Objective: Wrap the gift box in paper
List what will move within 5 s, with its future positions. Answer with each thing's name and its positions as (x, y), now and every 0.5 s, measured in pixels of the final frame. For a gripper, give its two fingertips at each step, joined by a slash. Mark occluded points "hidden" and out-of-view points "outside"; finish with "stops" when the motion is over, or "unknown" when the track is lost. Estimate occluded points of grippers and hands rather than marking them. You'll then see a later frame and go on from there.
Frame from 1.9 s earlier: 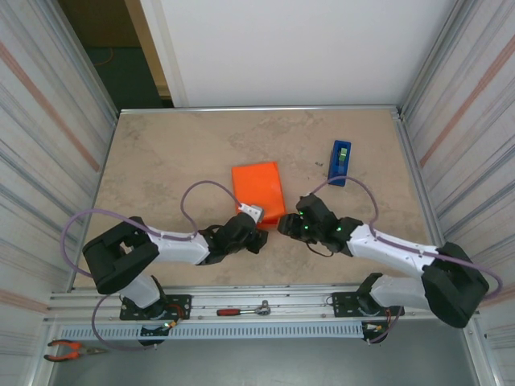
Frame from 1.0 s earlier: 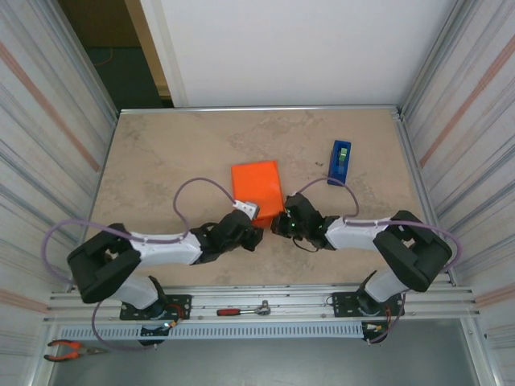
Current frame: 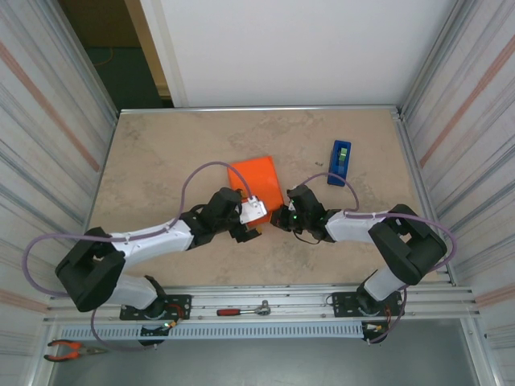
robot's left gripper: (247, 199)/(258, 226) (251, 196)/(260, 223) (249, 202)/(257, 226) (249, 200)/(259, 226) (250, 203)/(258, 221) (251, 203)/(259, 221) (252, 203)/(262, 225) (252, 202)/(264, 222) (252, 202)/(263, 221) (252, 203)/(264, 220) (251, 203)/(263, 216)

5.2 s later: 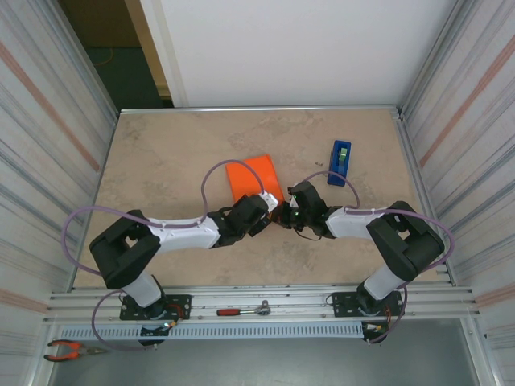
orange paper-wrapped gift box: (255, 189) (245, 192) (237, 195) (237, 195) (238, 195) (238, 195) (247, 192) (257, 187) stops
robot's left gripper: (251, 203)/(263, 216) (236, 211)/(256, 228) (237, 209)/(253, 223) (237, 208)/(252, 221) (226, 189)/(247, 203) (200, 185)/(222, 187) (219, 185)/(239, 186) (234, 170)/(254, 173) (238, 168)/(255, 185) (248, 191)/(257, 216) (250, 187)/(259, 212)
robot's right gripper: (271, 216)/(271, 216) (271, 214)/(271, 214) (273, 216)/(273, 216) (265, 224)/(265, 224) (257, 219)/(257, 219) (258, 218)/(258, 218) (261, 217)/(261, 217) (268, 212)/(268, 212) stops

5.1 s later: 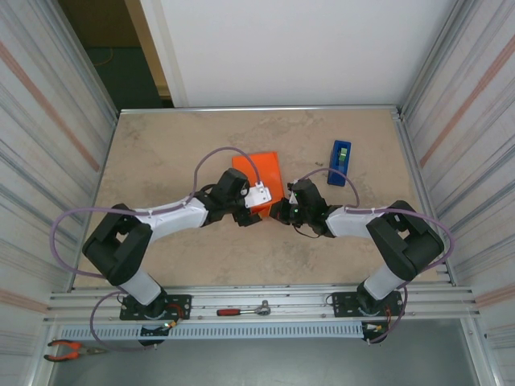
robot's right gripper: (270, 211)/(270, 211) (270, 211)/(270, 211) (271, 211)/(271, 211) (331, 179)/(336, 185) (345, 161)/(349, 170) (343, 160)/(347, 167) (342, 160)/(345, 166) (341, 161)/(343, 164) (342, 164)/(342, 164) (343, 162)/(343, 162) (340, 174)/(340, 174)

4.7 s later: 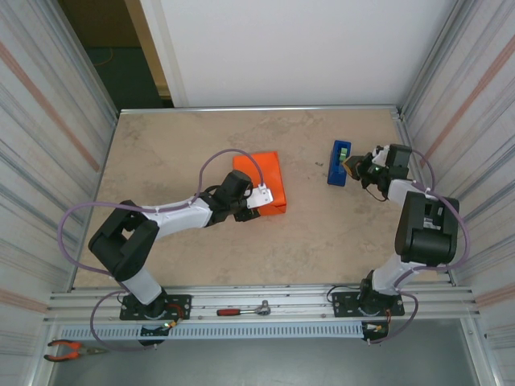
piece of clear tape: (341, 166) (339, 179) (336, 182) (325, 186) (310, 192) (295, 198) (287, 203) (278, 208) (271, 212) stops
robot's right gripper: (343, 162)/(343, 162) (339, 180)/(339, 180) (338, 185)/(338, 185) (331, 182)/(331, 182) (324, 181)/(324, 181) (291, 203)/(291, 203) (276, 218)/(276, 218) (272, 214)/(272, 214) (269, 210)/(269, 210) (269, 207)/(269, 207) (272, 212)/(272, 212)

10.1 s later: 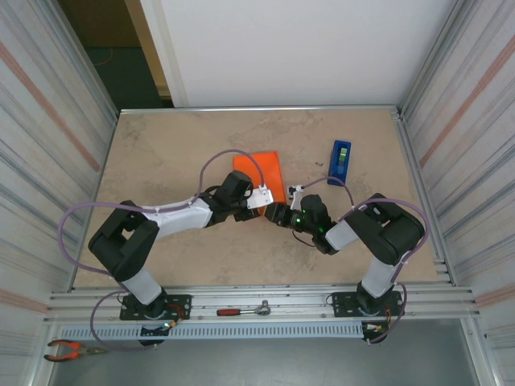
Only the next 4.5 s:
robot's right gripper: (263, 207)/(267, 208) (262, 207)/(268, 208) (270, 209)/(276, 210) (268, 213)/(268, 213) (263, 209)/(263, 209) (266, 211)/(266, 211) (265, 215)/(265, 215) (266, 208)/(266, 208) (264, 201)/(264, 201) (263, 198)/(263, 198)

